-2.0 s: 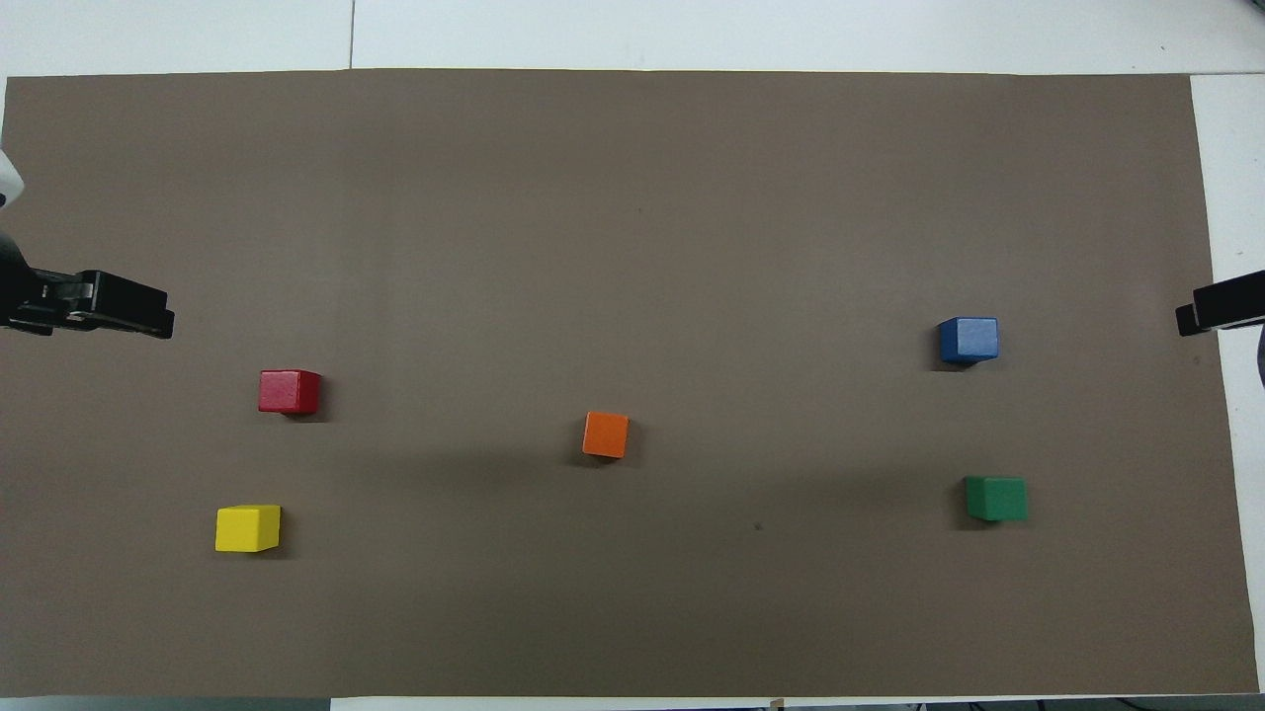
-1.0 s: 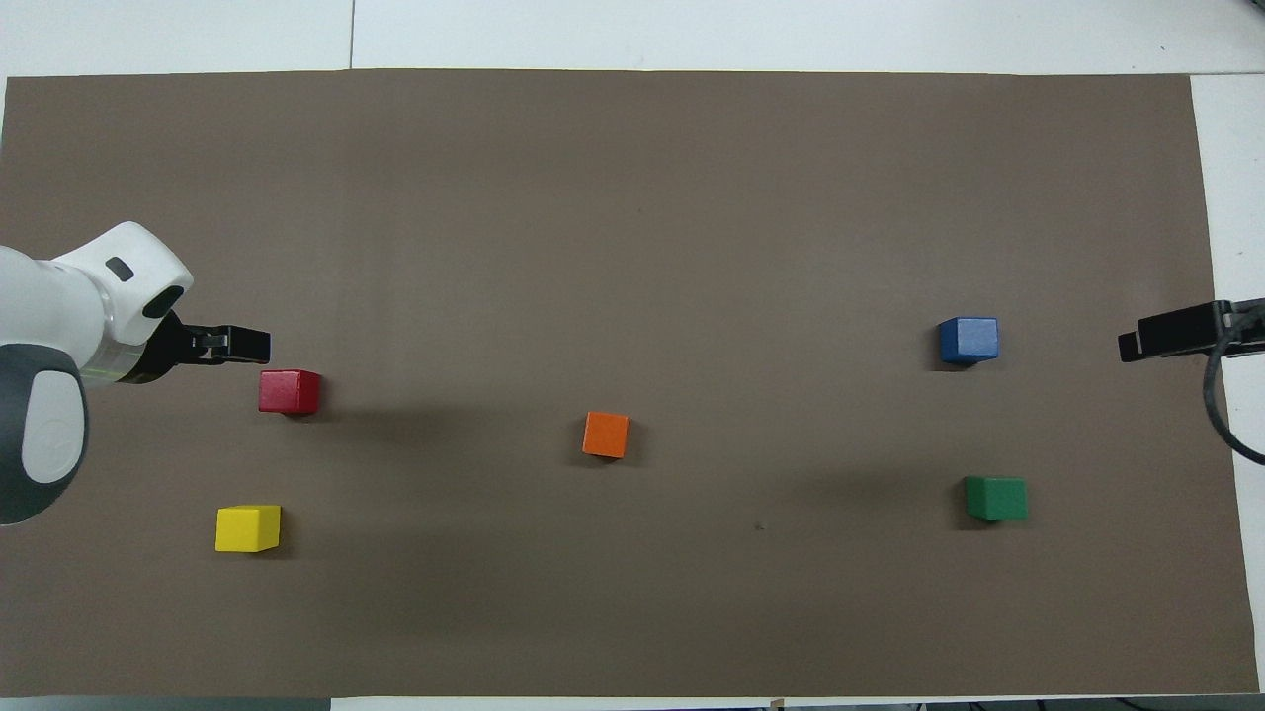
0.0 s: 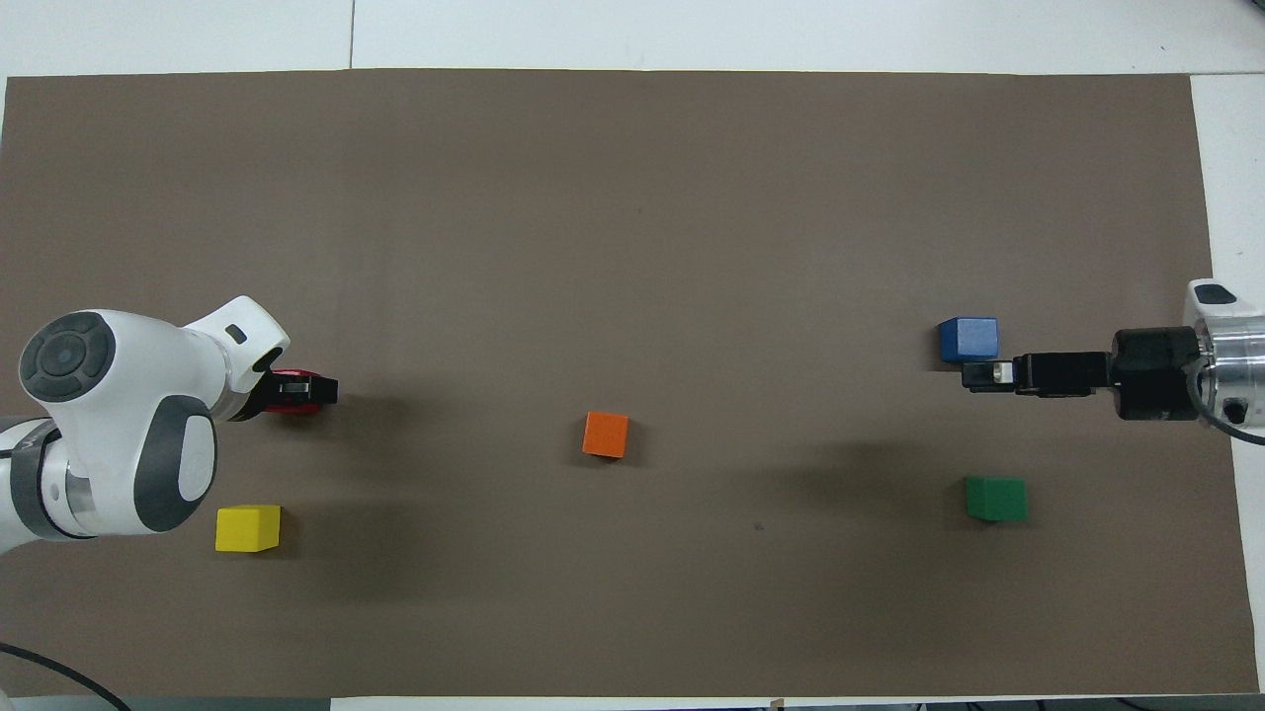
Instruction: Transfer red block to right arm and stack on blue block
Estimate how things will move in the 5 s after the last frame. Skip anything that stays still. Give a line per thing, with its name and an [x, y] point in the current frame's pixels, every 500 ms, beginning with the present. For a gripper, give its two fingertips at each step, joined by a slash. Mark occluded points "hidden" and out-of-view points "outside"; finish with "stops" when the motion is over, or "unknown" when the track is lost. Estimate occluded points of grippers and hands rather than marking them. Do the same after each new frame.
red block: [294, 391] [311, 380] [412, 391] [612, 452] [731, 454] [747, 487] [749, 493] [738, 501] [714, 493] [719, 450] [781, 404]
robot's left gripper: [324, 391]/[254, 392] [315, 383]/[273, 392] [438, 362]/[396, 400] [651, 419]/[634, 485] [745, 422]/[750, 490] [750, 448]/[758, 514] [744, 468]/[754, 532] [742, 467]/[751, 534] [629, 362]/[659, 472] [470, 335]/[479, 434] [313, 337]/[292, 423]
robot's right gripper: [968, 381]/[961, 375] [902, 397]/[930, 394] [816, 412]/[887, 414] [789, 457]/[888, 458] [746, 492]/[844, 487] [714, 483]/[806, 476] [703, 488]/[773, 484] [701, 488]/[755, 486] [693, 481]/[744, 480] [697, 445]/[746, 440] [768, 394]/[799, 377]

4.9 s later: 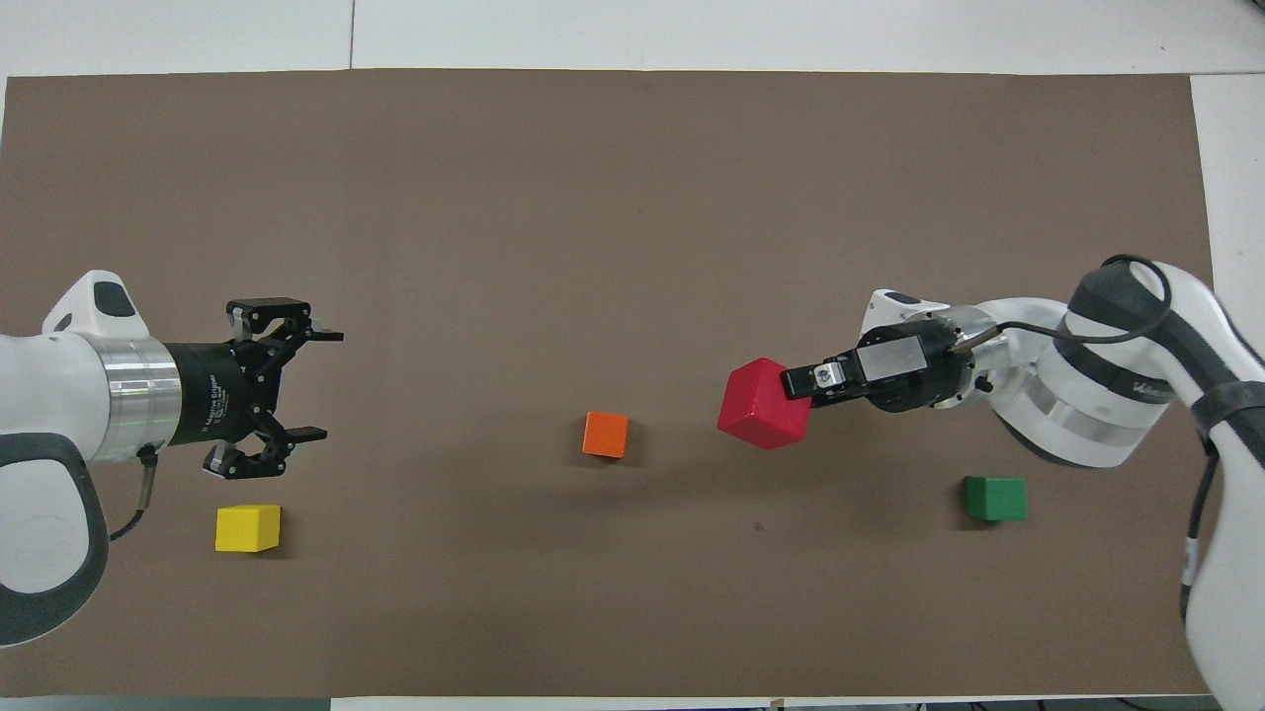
red block: [765, 403] [854, 407] [930, 408] [1001, 407] [1026, 402] [1024, 368] [1012, 350] [1002, 338] [991, 332] [987, 327] [984, 324]
robot's left gripper: [337, 335]/[325, 425] [236, 342]/[166, 404] [135, 302]/[22, 331] [147, 263]/[35, 286] [211, 314]/[97, 328] [199, 322]/[87, 332] [198, 311]/[87, 320] stops
robot's right gripper: [744, 404]/[781, 389] [850, 405]/[852, 394] [940, 401]/[911, 402] [1021, 387]/[978, 398] [1046, 387]/[1002, 398] [1043, 353]/[1000, 364] [1028, 338]/[986, 348] [1019, 323]/[976, 330] [1009, 316]/[966, 322] stops

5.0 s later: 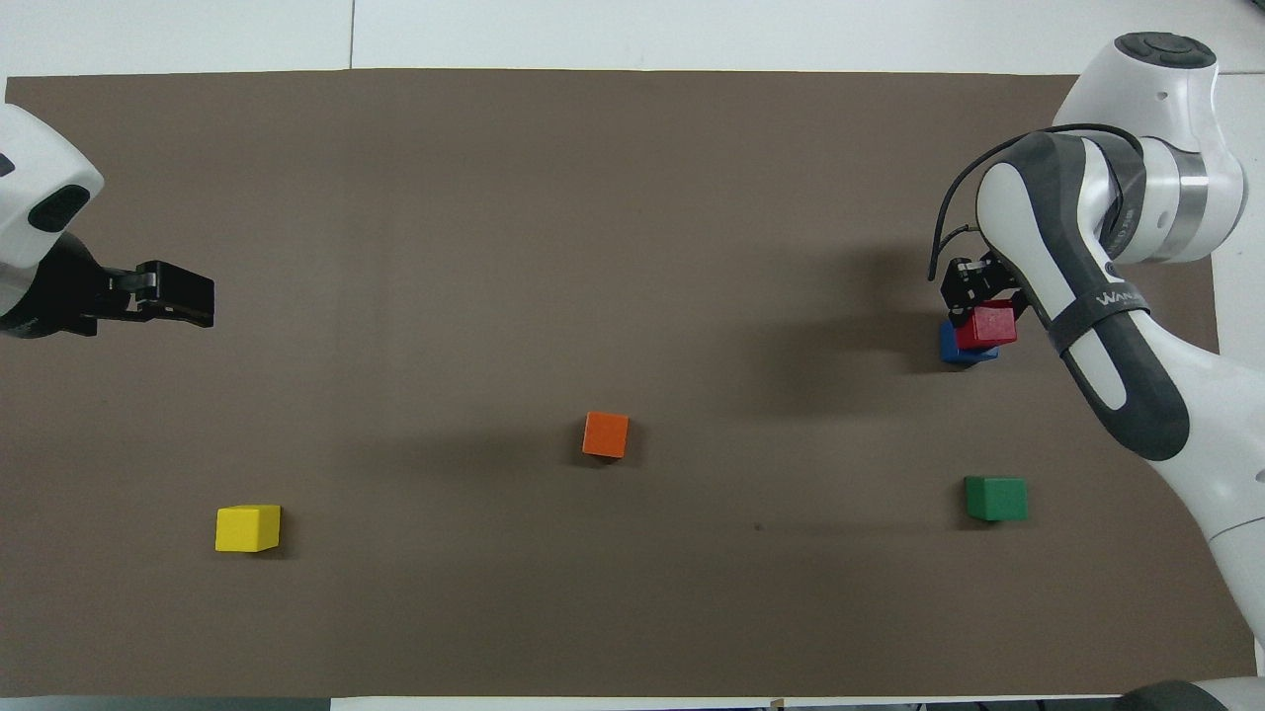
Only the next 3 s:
robot's right gripper: [1008, 314]/[957, 319] [1027, 310]/[956, 315] [1087, 258]/[1004, 265] [1198, 213]/[1096, 226] outside/[1160, 298] outside/[1167, 330] outside/[1165, 319]

